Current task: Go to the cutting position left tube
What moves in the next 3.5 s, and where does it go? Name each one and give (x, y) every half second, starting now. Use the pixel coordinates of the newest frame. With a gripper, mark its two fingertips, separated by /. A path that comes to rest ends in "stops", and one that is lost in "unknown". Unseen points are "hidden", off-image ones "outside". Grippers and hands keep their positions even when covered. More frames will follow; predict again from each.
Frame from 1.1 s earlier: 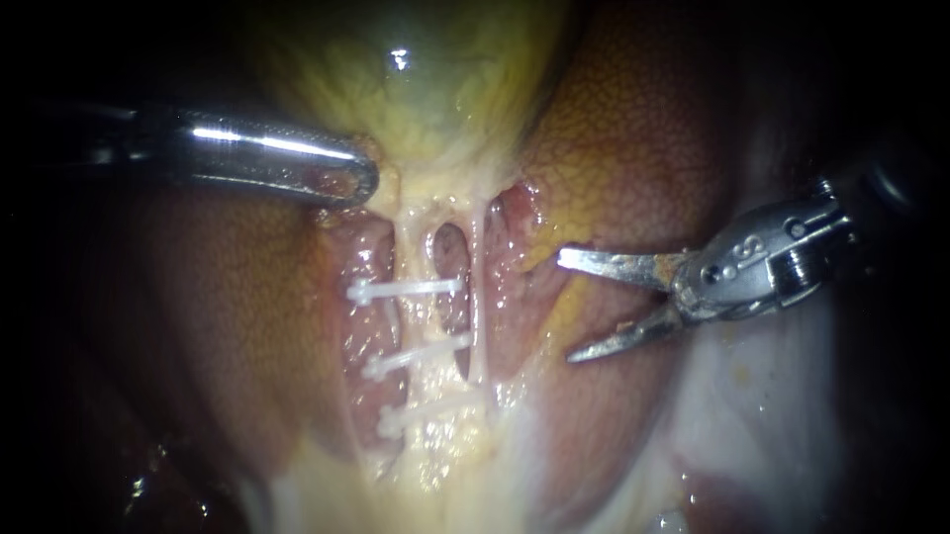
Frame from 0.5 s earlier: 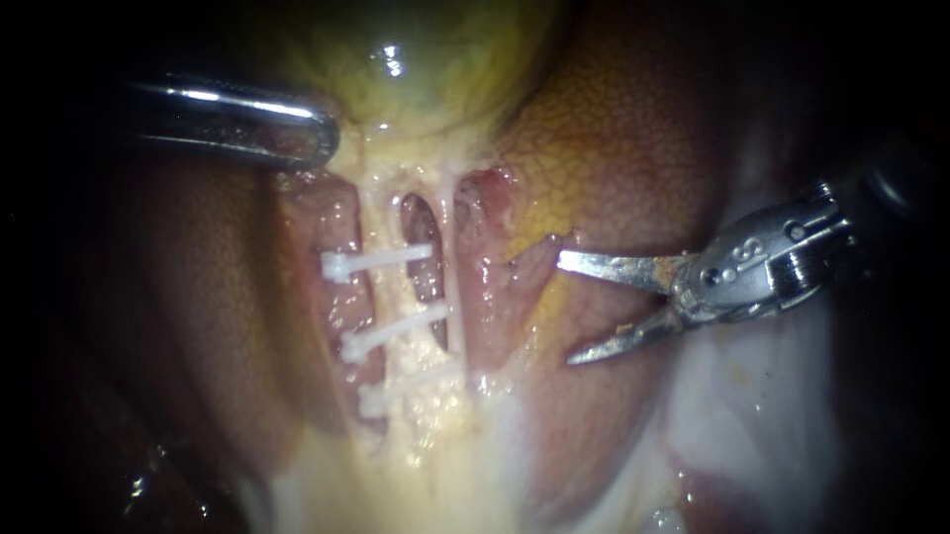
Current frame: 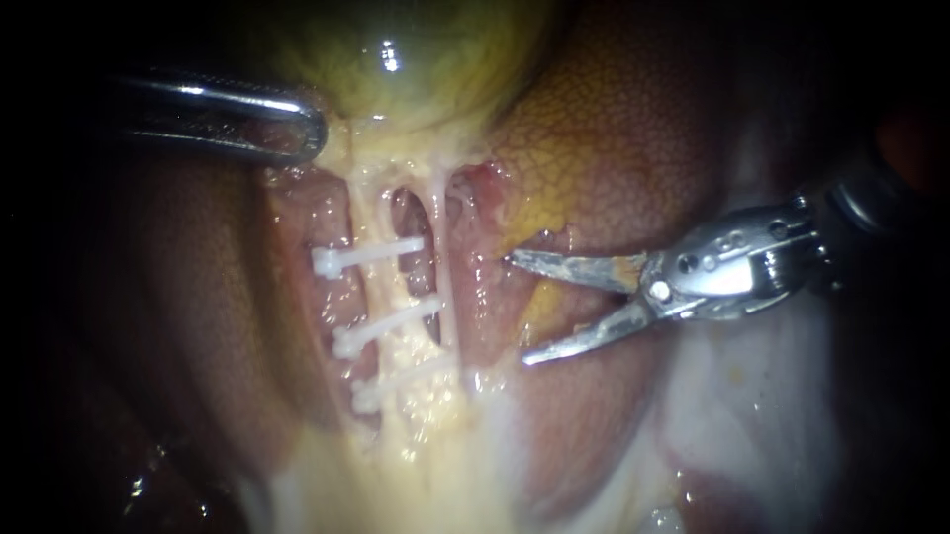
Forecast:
right gripper: (509, 257)/(522, 359) (451, 252)/(469, 352) (414, 260)/(433, 349) (389, 252)/(395, 331) (360, 263)/(370, 337) (313, 273)/(329, 346) (269, 273)/(308, 355) (252, 257)/(297, 343)

